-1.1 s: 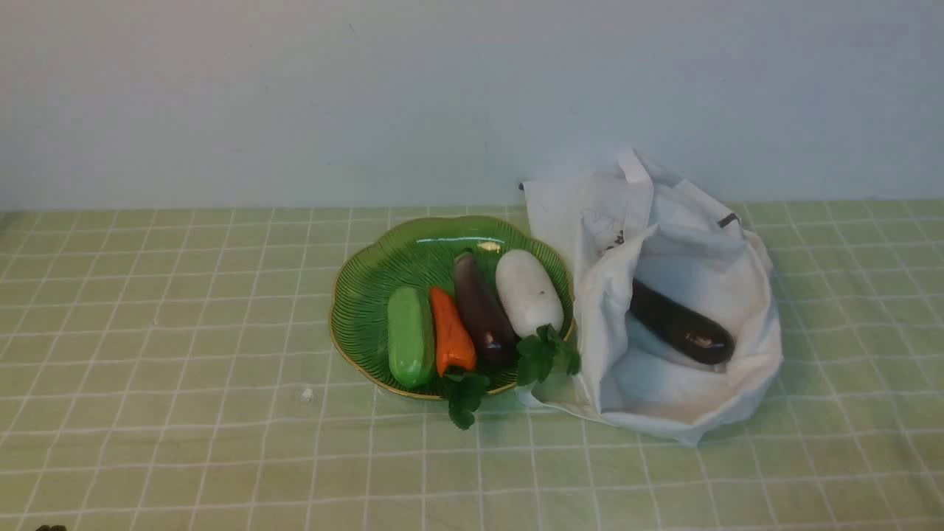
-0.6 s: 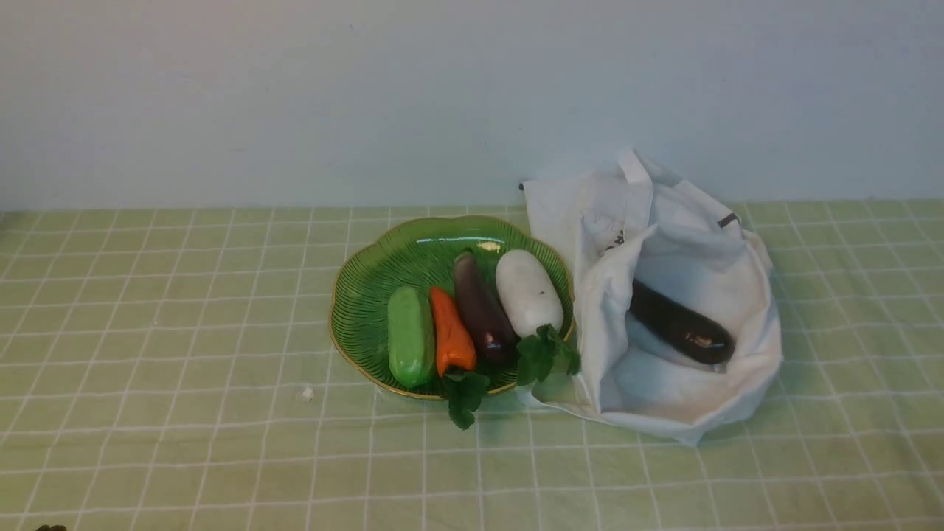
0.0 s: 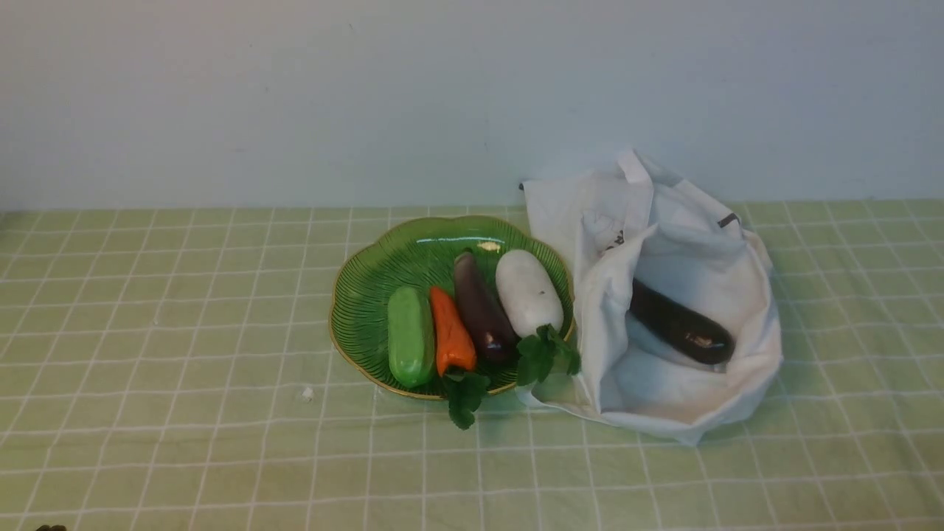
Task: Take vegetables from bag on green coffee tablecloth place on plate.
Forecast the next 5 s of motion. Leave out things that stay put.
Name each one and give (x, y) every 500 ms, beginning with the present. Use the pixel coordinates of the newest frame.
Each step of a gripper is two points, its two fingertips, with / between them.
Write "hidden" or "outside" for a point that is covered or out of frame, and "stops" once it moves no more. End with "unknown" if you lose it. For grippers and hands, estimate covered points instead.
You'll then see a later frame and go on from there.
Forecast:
dark purple eggplant: (677, 320) (677, 320) (677, 320) (677, 320) (677, 320) (677, 320) (677, 320) (674, 321) (690, 331) (657, 287) (553, 192)
robot's right gripper: outside outside outside outside (804, 423)/(808, 423) (685, 350)/(716, 339) (686, 337)/(740, 317) (682, 356)/(716, 343) (679, 358)/(715, 347) (856, 348)/(915, 342) (660, 189)/(710, 183)

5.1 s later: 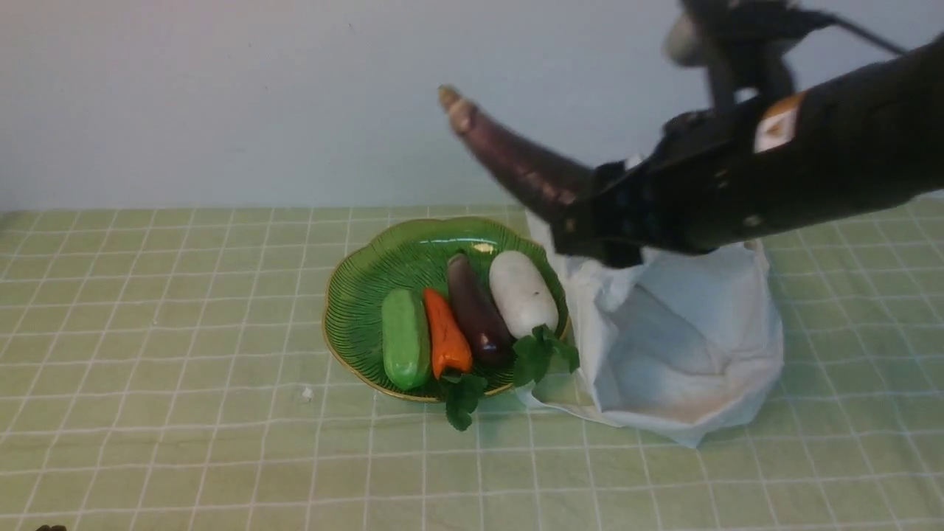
dark purple eggplant: (525, 167) (450, 254) (425, 283) stops
robot's right gripper: (565, 238)/(612, 228) (487, 316)/(525, 306) (473, 316)/(539, 296) (550, 153)/(611, 125) outside (891, 276)/(891, 276) (828, 355)/(828, 355) (842, 438)/(842, 438) outside outside outside

